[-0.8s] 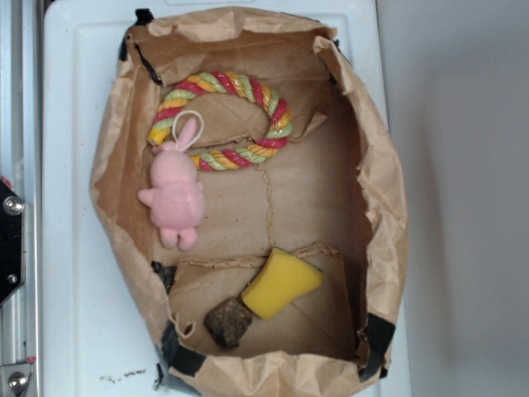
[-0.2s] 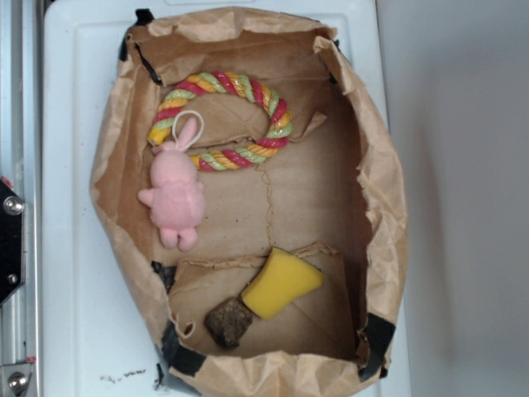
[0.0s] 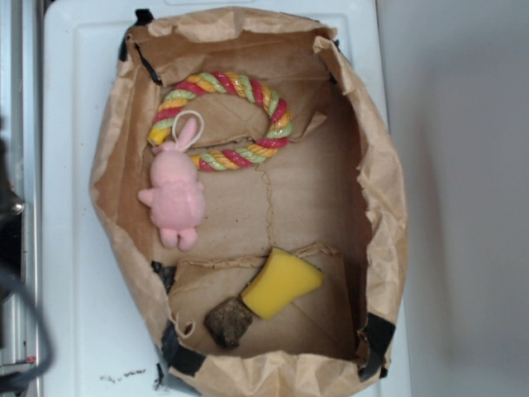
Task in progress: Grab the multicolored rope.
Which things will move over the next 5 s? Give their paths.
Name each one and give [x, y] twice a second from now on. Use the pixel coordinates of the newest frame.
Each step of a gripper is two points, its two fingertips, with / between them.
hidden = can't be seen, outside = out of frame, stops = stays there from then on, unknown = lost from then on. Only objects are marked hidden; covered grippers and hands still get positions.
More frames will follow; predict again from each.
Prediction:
multicolored twisted rope: [222, 121] [222, 121] [222, 121] [222, 121] [222, 121] [222, 121] [222, 121] [222, 121] [222, 121] [226, 122] [212, 115]
black robot gripper: outside outside [203, 221]/[239, 85] [230, 214]/[259, 86] [246, 209]/[269, 86] [258, 201]/[266, 88] [264, 187]/[251, 87] [271, 190]/[253, 99] [272, 183]/[257, 117] [271, 166]/[262, 139] [246, 157]/[241, 137]

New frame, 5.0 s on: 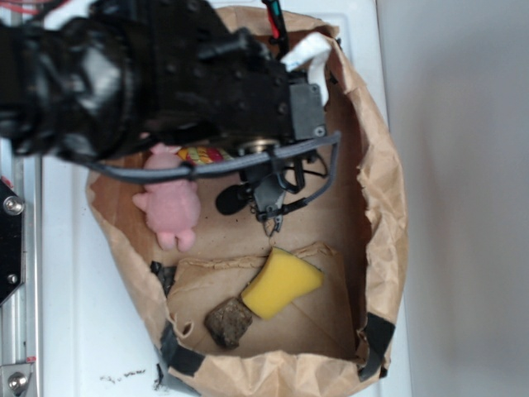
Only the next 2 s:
multicolored twisted rope: [212, 115] [195, 111] [203, 130] [212, 149] [217, 160]
black robot gripper: [246, 157]/[241, 137] [223, 156]/[220, 135] [234, 177]/[231, 154] [245, 198]/[243, 173] [251, 210]/[250, 184]

